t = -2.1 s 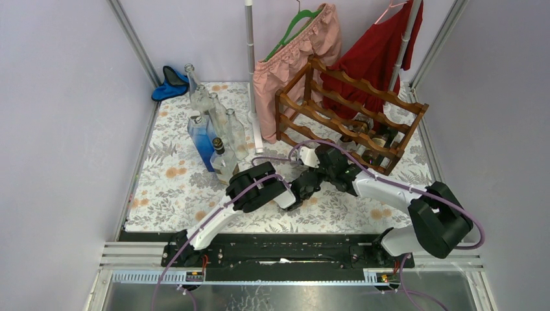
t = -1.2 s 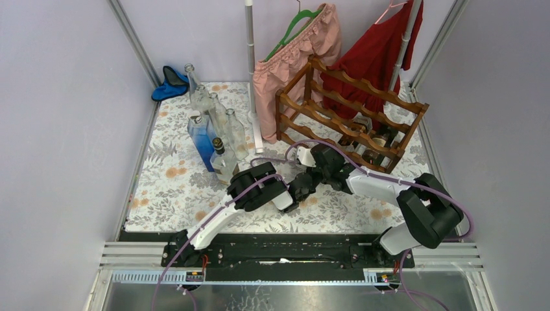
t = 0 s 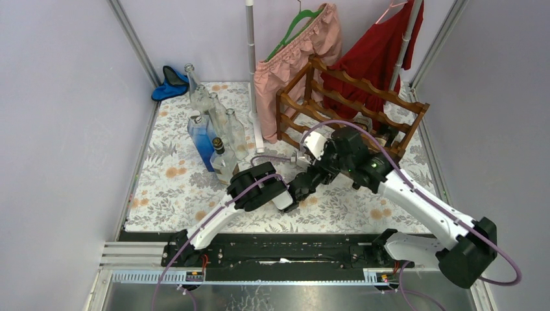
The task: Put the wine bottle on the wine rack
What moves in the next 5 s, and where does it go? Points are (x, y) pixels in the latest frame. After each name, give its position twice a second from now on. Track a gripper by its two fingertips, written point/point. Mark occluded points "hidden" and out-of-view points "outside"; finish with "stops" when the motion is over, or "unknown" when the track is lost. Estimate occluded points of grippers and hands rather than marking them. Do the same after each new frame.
robot's left gripper: (341, 163)/(343, 160) (344, 161)/(346, 157) (344, 159)/(348, 156) (341, 161)/(346, 161) (339, 162)/(345, 163) (340, 160)/(347, 163) (340, 159)/(349, 162) (337, 159)/(351, 164) (339, 158)/(358, 165) (328, 170)/(345, 178) (318, 201)/(334, 216)
robot's right gripper: (321, 158)/(322, 157) (319, 169)/(320, 167) (321, 170)/(322, 168) (322, 169)/(323, 167) (324, 168)/(325, 166) (325, 168)/(326, 166) (325, 168)/(326, 165) (325, 168)/(326, 166) (325, 169)/(326, 167) (323, 181)/(323, 176) (327, 191)/(328, 169)

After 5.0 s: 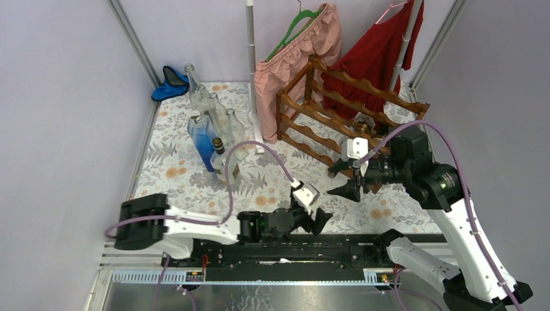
clear glass bottle with gold label: (224, 162) (224, 162) (224, 162) (224, 162) (227, 165) (249, 179) (287, 196) (300, 195) (305, 191) (309, 193) (313, 202)
robot's left gripper: (316, 200)/(332, 215) (279, 161)/(303, 175) (211, 132)/(238, 133) (203, 137)/(225, 137) (215, 146)/(227, 147) (235, 157)/(243, 158) (268, 178)/(273, 178) (271, 178)/(276, 176) (275, 174)/(278, 172) (277, 177)/(282, 173) (280, 184)/(287, 182)
robot's right gripper: (327, 191)/(328, 169) (325, 189)/(329, 167) (322, 187)/(326, 165) (321, 189)/(324, 167) (320, 189)/(324, 167) (319, 197)/(321, 171) (306, 204)/(306, 179) (299, 209)/(300, 184) (299, 205)/(302, 182) (303, 208)/(304, 189) (311, 217)/(310, 198)

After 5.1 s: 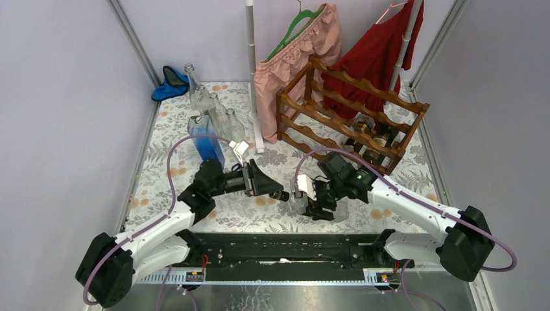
clear glass bottle with gold label: (315, 204) (315, 204) (315, 205) (313, 208) (313, 208) (312, 207) (307, 210) (302, 204) (297, 187) (293, 173) (298, 169)
robot's left gripper: (279, 189)/(286, 188) (275, 197)/(281, 198) (278, 206)/(282, 205) (280, 209)/(284, 209) (283, 214)/(287, 214) (282, 215)/(285, 214) (278, 220)/(280, 219) (275, 223)/(276, 221) (272, 204)/(274, 202) (273, 197)/(275, 194) (277, 190)/(279, 187)
robot's right gripper: (313, 219)/(312, 200) (315, 217)/(311, 198) (316, 218)/(312, 199) (313, 218)/(308, 199) (313, 217)/(307, 198) (314, 216)/(309, 197) (311, 218)/(305, 196) (305, 199)/(302, 172) (315, 174)/(319, 141) (315, 175)/(320, 144) (316, 177)/(321, 146)

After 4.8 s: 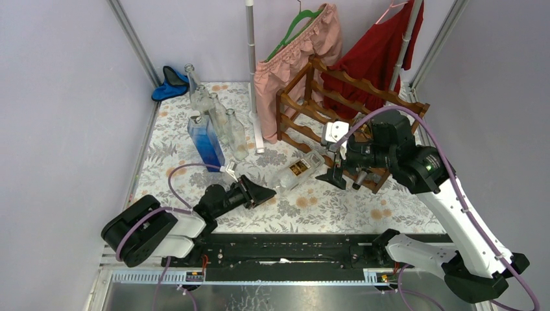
clear glass bottle with gold label: (297, 171) (301, 166) (302, 160) (305, 156) (308, 153) (312, 151) (315, 148) (318, 145) (320, 144) (321, 142) (323, 139)
robot's left gripper: (275, 193)/(277, 191) (279, 187)/(280, 185) (280, 182)/(281, 179) (284, 176)/(286, 174) (288, 174)/(290, 171) (292, 172)/(295, 169) (295, 169)/(298, 167) (297, 165)/(300, 162) (299, 164)/(301, 161) (302, 165)/(304, 161) (306, 162)/(307, 158)

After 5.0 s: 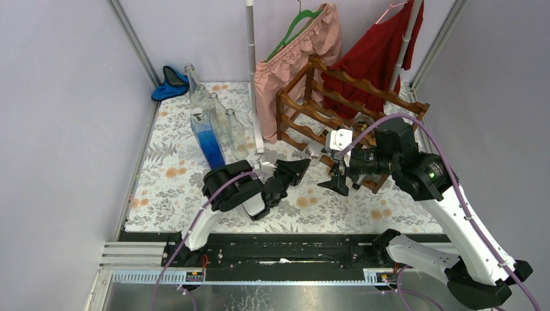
clear glass bottle with gold label: (323, 139) (325, 136) (327, 133) (328, 132) (329, 131) stops
robot's left gripper: (306, 162)/(307, 158) (309, 159)/(309, 155) (313, 155)/(312, 151) (314, 154)/(313, 150) (315, 153)/(315, 149) stops

